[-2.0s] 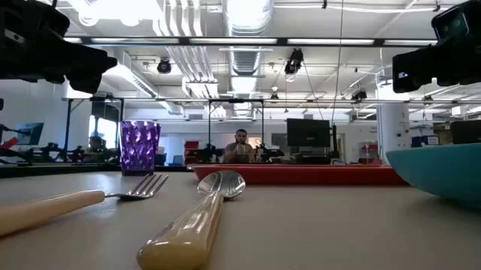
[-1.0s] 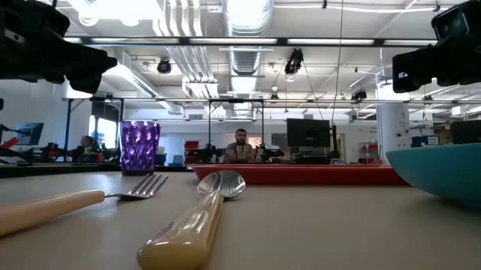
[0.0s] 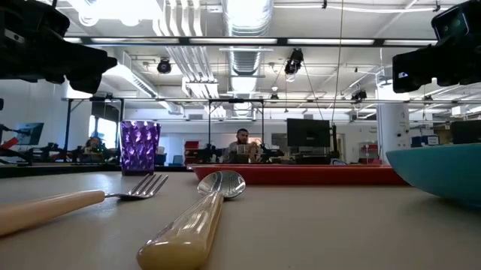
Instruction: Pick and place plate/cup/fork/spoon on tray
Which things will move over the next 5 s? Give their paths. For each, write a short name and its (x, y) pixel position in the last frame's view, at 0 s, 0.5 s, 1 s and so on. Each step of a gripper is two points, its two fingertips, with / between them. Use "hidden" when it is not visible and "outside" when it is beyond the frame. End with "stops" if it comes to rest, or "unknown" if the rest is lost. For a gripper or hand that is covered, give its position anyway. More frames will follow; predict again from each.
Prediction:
robot's left gripper: (115, 66)/(107, 61) (115, 65)/(107, 60) (115, 55)/(107, 47) (117, 49)/(110, 40) (117, 50)/(110, 40) (118, 47)/(111, 37) (117, 37)/(110, 25) (121, 45)/(116, 33) (122, 47)/(116, 34) (135, 20)/(129, 5) (136, 68)/(134, 67)

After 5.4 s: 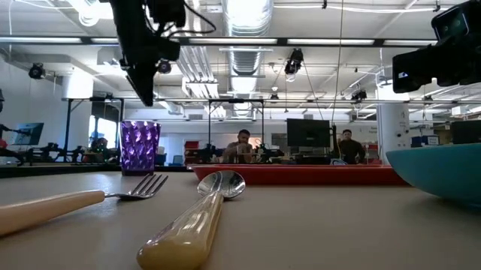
purple textured cup: (140, 147) (140, 147) (140, 148) (160, 109) (216, 85) (234, 129) (236, 137) (234, 141) (236, 145) stops
robot's left gripper: (149, 104)/(151, 103) (148, 125)/(151, 125) (144, 148)/(145, 149) (156, 116)/(156, 116) (229, 64)/(229, 64) (238, 122)/(238, 122) (240, 130)/(240, 130) (237, 135)/(237, 135) (235, 145)/(235, 145) (246, 133)/(248, 132) (234, 17)/(237, 8)

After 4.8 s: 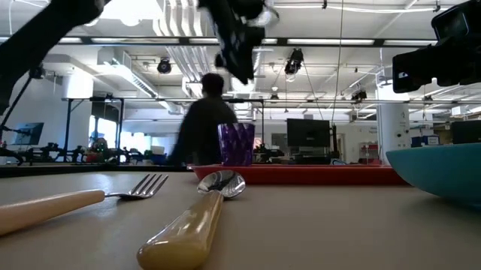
robot's left gripper: (244, 82)/(248, 78) outside outside outside outside outside outside outside outside outside outside
robot's right gripper: (400, 63)/(399, 64) (398, 64)/(397, 65) (376, 79)/(376, 79) (375, 69)/(375, 70) (376, 72)/(375, 73) (376, 63)/(376, 64) outside outside/(434, 12) outside outside outside

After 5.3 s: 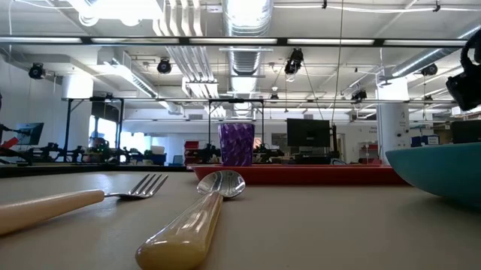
teal plate: (462, 174) (455, 173) (398, 1) (346, 25) (342, 98) (336, 138) (322, 148) (312, 160) stops
robot's right gripper: outside outside outside (386, 13)/(386, 14) (374, 74)/(374, 74) (377, 117)/(378, 117) (367, 136)/(368, 136) (357, 161)/(358, 161) (358, 161)/(358, 161) (357, 161)/(363, 161) (326, 100)/(336, 104)

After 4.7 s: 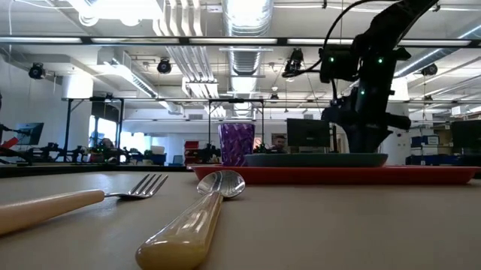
purple textured cup: (237, 148) (237, 148) (237, 148) (235, 148) (225, 148) (212, 147) (202, 146) stops
teal plate: (316, 163) (312, 163) (312, 163) (309, 163) (294, 163) (287, 163) (280, 163) stops
red tray: (335, 175) (335, 175) (335, 175) (332, 175) (319, 176) (311, 177) (303, 178) stops
robot's left gripper: outside outside (210, 100)/(210, 100) (213, 172)/(213, 172) (180, 177)/(180, 177) (159, 181)/(159, 181) (150, 177)/(150, 177) (172, 22)/(172, 22) (130, 5)/(130, 5) (124, 1)/(124, 1) (126, 5)/(126, 5)
robot's right gripper: (352, 156)/(360, 157) (323, 43)/(330, 50) outside outside outside outside outside outside outside outside outside

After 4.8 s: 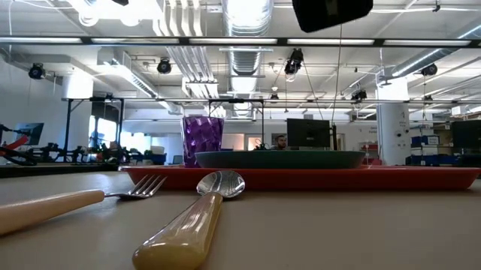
spoon with tan handle: (192, 222) (192, 222) (192, 222) (192, 222) (192, 222) (192, 222) (192, 222) (192, 222) (242, 221) (304, 221) (319, 227)
robot's right gripper: outside outside/(283, 45) (214, 85)/(274, 125) (185, 118)/(245, 139) (195, 119)/(259, 138) (201, 133)/(262, 149) (176, 162)/(238, 183) (206, 196)/(267, 214) (269, 233)/(317, 241) (294, 236)/(341, 241) (343, 254)/(356, 255)

